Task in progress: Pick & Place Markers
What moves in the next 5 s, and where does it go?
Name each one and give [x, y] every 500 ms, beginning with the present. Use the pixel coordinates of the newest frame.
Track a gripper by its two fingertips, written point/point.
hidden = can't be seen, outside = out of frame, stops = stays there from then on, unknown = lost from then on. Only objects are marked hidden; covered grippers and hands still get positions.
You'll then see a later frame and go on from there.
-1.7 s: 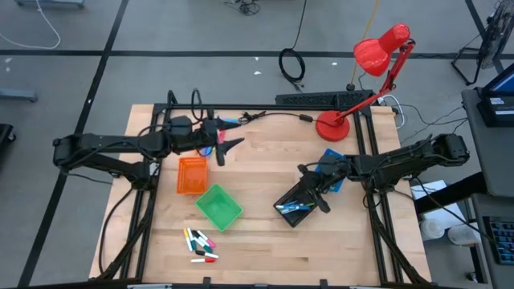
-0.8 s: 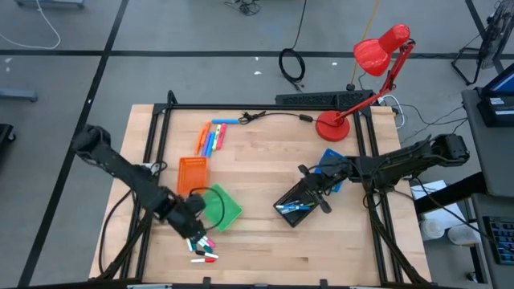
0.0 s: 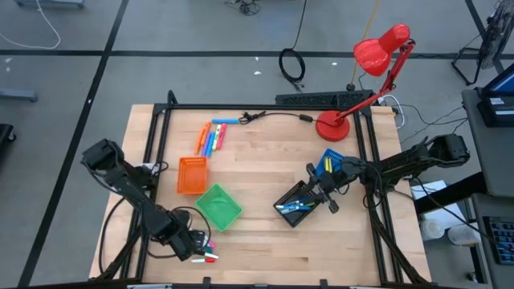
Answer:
white marker with yellow cap: hidden hidden [160, 275] [159, 271] hidden hidden hidden hidden hidden hidden [220, 209]
robot's left gripper: [176, 241]/[188, 242] [179, 237]/[190, 238] [180, 234]/[191, 237] [175, 251]/[184, 258] [153, 270]/[162, 278] [153, 268]/[162, 276] [157, 266]/[162, 271] [166, 259]/[168, 261] [207, 222]/[208, 223] [217, 198]/[220, 205] [205, 220]/[209, 228]
robot's right gripper: [300, 200]/[297, 196] [300, 200]/[297, 195] [300, 200]/[297, 195] [300, 199]/[297, 194] [300, 199]/[297, 194] [300, 199]/[297, 194] [300, 199]/[297, 194] [298, 197]/[296, 192] [297, 196]/[296, 191] [295, 190]/[294, 186] [295, 190]/[294, 185]

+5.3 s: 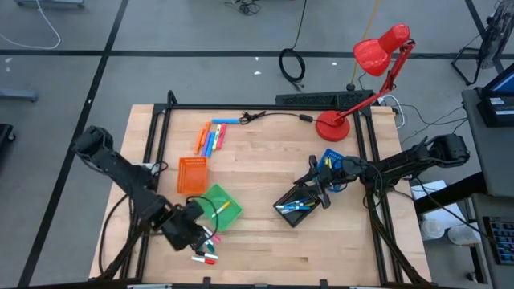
robot's left gripper: [200, 229]/[205, 235] [195, 239]/[200, 242] [199, 239]/[202, 244] [218, 250]/[219, 256] [215, 249]/[215, 257] [207, 259]/[207, 267] [204, 262]/[205, 269] [205, 260]/[205, 267] [219, 263]/[218, 265] [225, 214]/[225, 216] [219, 204]/[219, 207]

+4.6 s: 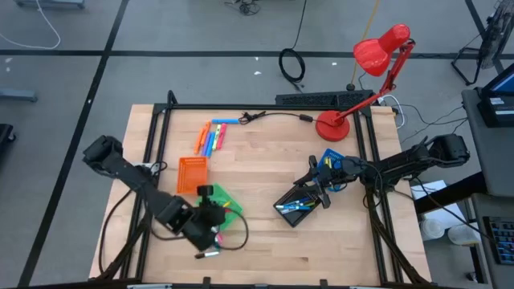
white marker with yellow cap: [221, 210] hidden hidden hidden hidden [230, 216] stops
white marker with black cap: [207, 254] [207, 254] [207, 254] [207, 254] [207, 254] [207, 254] [210, 252] [213, 248] [207, 234] hidden hidden
robot's left gripper: [224, 209]/[224, 212] [220, 202]/[220, 205] [220, 202]/[221, 205] [217, 204]/[219, 214] [205, 235]/[207, 245] [209, 252]/[210, 263] [197, 253]/[198, 256] [211, 249]/[211, 251] [219, 209]/[219, 212] [215, 199]/[217, 207] [204, 223]/[205, 231]

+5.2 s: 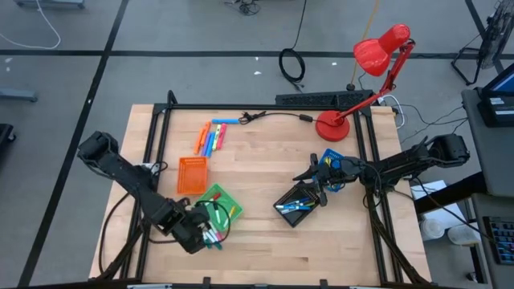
white marker with black cap: [212, 232] [212, 232] [212, 233] hidden hidden [219, 239] [221, 229] [221, 219] [221, 212] [222, 207] [223, 207]
white marker with green cap: [214, 240] [214, 240] [214, 241] [213, 241] [213, 241] [213, 246] [211, 250] stops
robot's left gripper: [201, 225]/[203, 231] [210, 230]/[211, 234] [210, 226]/[213, 236] [216, 227]/[217, 236] [213, 234]/[213, 237] [218, 241]/[218, 243] [225, 231]/[225, 233] [218, 208]/[218, 211] [221, 202]/[221, 210] [220, 224]/[220, 230] [218, 231]/[219, 239]

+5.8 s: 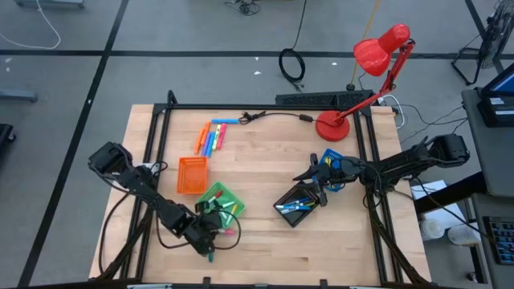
white marker with pink cap: [222, 231] [222, 237] [225, 241] [236, 243] [236, 229] [229, 206] [219, 191] [219, 190] [226, 203] [235, 201] [235, 201]
robot's left gripper: [219, 225]/[220, 233] [218, 226]/[218, 231] [221, 248]/[221, 249] [235, 251]/[234, 252] [233, 229]/[232, 230] [226, 203]/[226, 204] [222, 188]/[222, 190] [218, 191]/[218, 192] [223, 199]/[222, 204] [226, 210]/[223, 218] [213, 241]/[213, 247]

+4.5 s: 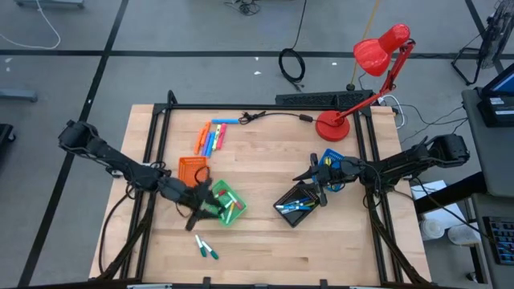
white marker with green cap: [201, 246] [201, 246] hidden hidden hidden hidden hidden hidden [222, 190] [224, 201] [225, 204]
robot's left gripper: [226, 210]/[223, 218] [213, 241]/[213, 247] [199, 249]/[207, 250] [197, 247]/[205, 248] [192, 246]/[197, 247] [193, 243]/[195, 243] [198, 218]/[200, 219] [201, 182]/[202, 183] [220, 189]/[220, 191] [222, 198]/[223, 200] [224, 200]/[224, 202]

